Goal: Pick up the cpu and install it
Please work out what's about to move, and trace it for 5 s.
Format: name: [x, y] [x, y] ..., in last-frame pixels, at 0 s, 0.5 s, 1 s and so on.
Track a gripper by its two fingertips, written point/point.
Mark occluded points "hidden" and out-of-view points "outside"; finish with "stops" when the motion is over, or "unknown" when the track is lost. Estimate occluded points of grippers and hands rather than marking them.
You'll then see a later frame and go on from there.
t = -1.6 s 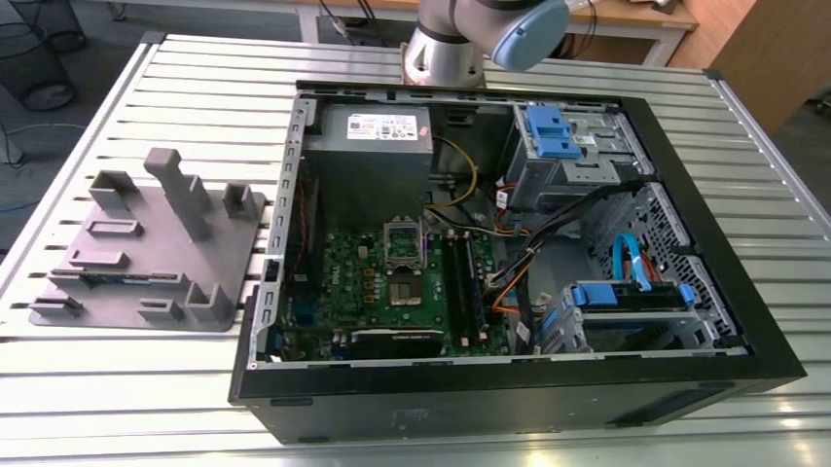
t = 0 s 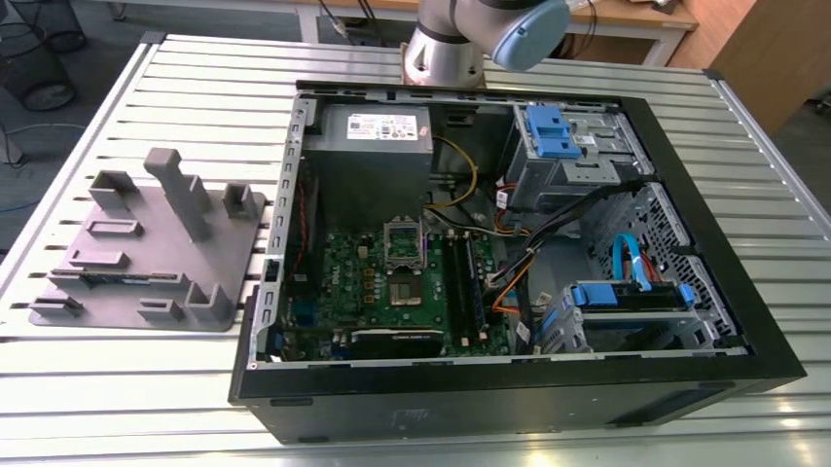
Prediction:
square silver CPU chip: hidden hidden hidden hidden hidden hidden [6, 77] [28, 78] [49, 80] [72, 81] [95, 82]
gripper: [5, 96]/outside [6, 96]/outside [7, 96]/outside [7, 96]/outside [12, 96]/outside [26, 96]/outside [45, 97]/outside [64, 97]/[16, 97] [84, 98]/[36, 97] [105, 98]/[57, 98] [128, 99]/[81, 98]

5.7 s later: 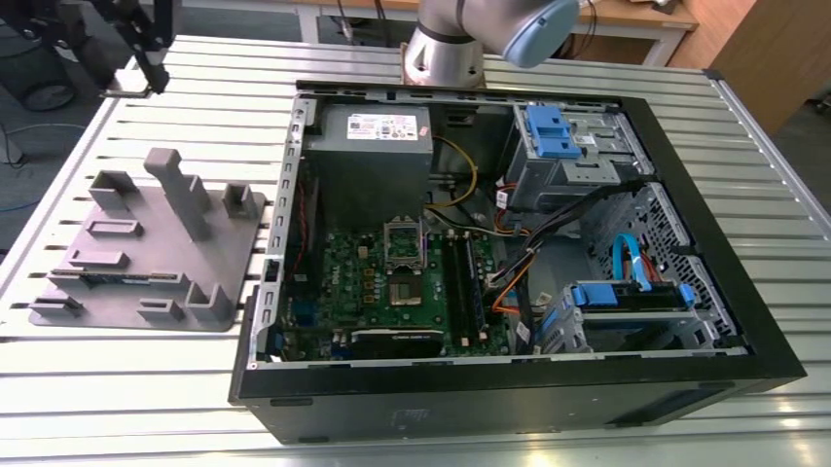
square silver CPU chip: [127, 83] [155, 85] [184, 86] [212, 88] [238, 88] [264, 89] [289, 91] [313, 92] [335, 93] [358, 94] [382, 95]
gripper: [163, 99]/[116, 99] [188, 100]/[142, 99] [213, 100]/[167, 100] [238, 101]/[192, 100] [263, 102]/[218, 101] [288, 102]/[243, 101] [313, 103]/[269, 102] [337, 103]/[293, 103] [359, 104]/[315, 103] [380, 104]/[337, 103] [404, 105]/[361, 104]

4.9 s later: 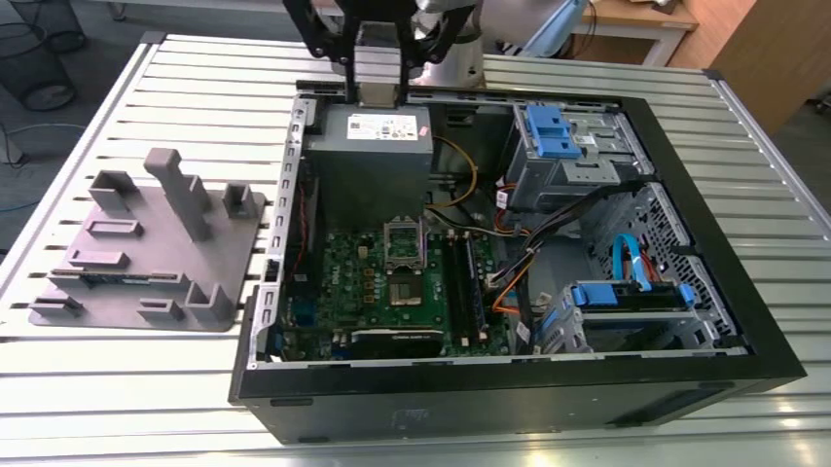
square silver CPU chip: [377, 95] [404, 96] [414, 96] [414, 96] [414, 96] [414, 102] [413, 110] [412, 121] [411, 135] [411, 148] [410, 161]
gripper: [398, 104]/[355, 104] [424, 105]/[381, 104] [434, 105]/[392, 104] [435, 105]/[392, 104] [435, 105]/[392, 104] [435, 109]/[392, 108] [434, 118]/[392, 117] [434, 130]/[392, 129] [433, 142]/[392, 142] [433, 155]/[392, 155] [433, 169]/[392, 169]

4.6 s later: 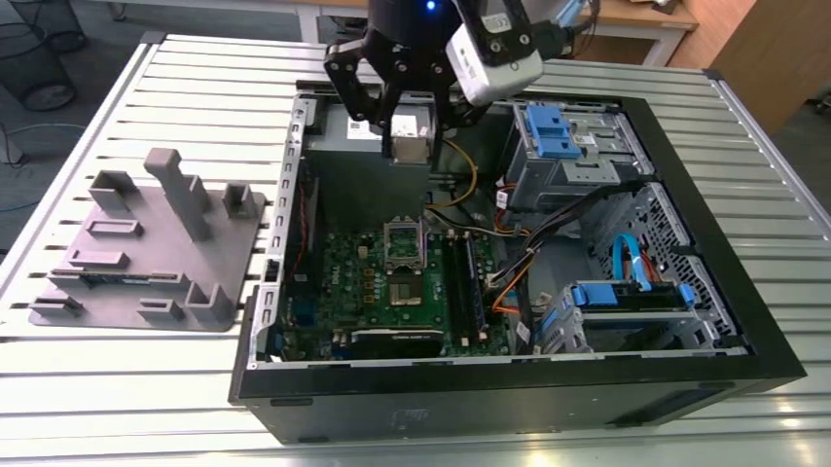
square silver CPU chip: [410, 150] [410, 163] [409, 176] [409, 187] [408, 197] [408, 207] [408, 216] [408, 224] [411, 227] [416, 229] [421, 231]
gripper: [433, 158]/[392, 158] [433, 172]/[392, 171] [433, 184]/[392, 183] [432, 195]/[392, 194] [432, 205]/[392, 205] [431, 215]/[392, 214] [431, 224]/[392, 224] [430, 233]/[392, 232] [433, 237]/[395, 236] [443, 238]/[406, 237] [443, 238]/[406, 238]

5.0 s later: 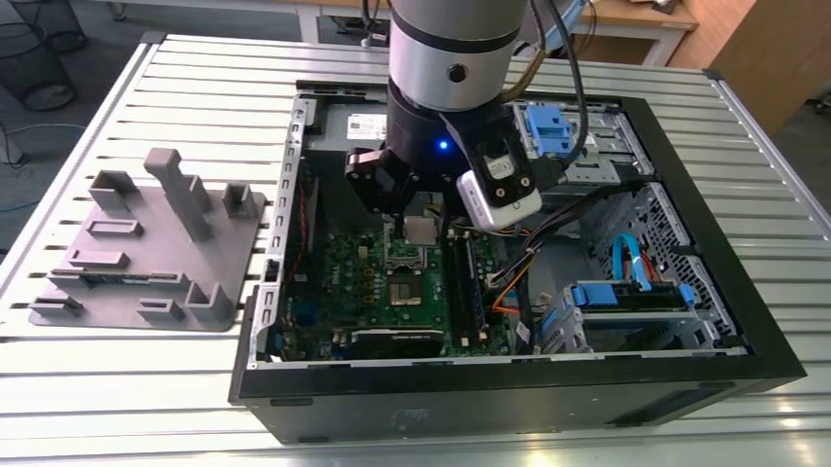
square silver CPU chip: [421, 231] [421, 231] [421, 232] [420, 234] [420, 239] [419, 244] [418, 248] [417, 253] [416, 258] [415, 262] [414, 266]
gripper: [443, 238]/[406, 238] [443, 238]/[406, 238] [443, 238]/[406, 238] [443, 241]/[406, 241] [442, 246]/[405, 246] [441, 251]/[405, 251] [440, 256]/[404, 256] [439, 261]/[403, 261] [438, 265]/[403, 265] [437, 270]/[403, 270] [436, 274]/[403, 274]

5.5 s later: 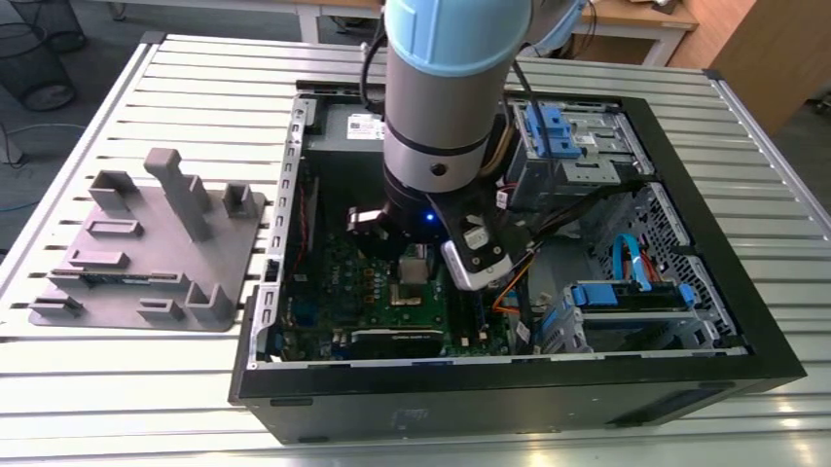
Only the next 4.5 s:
square silver CPU chip: [413, 270] [412, 275] [412, 279] [411, 283] [410, 285] stops
gripper: [435, 278]/[402, 278] [435, 283]/[402, 283] [434, 287]/[402, 287] [433, 291]/[401, 291] stops

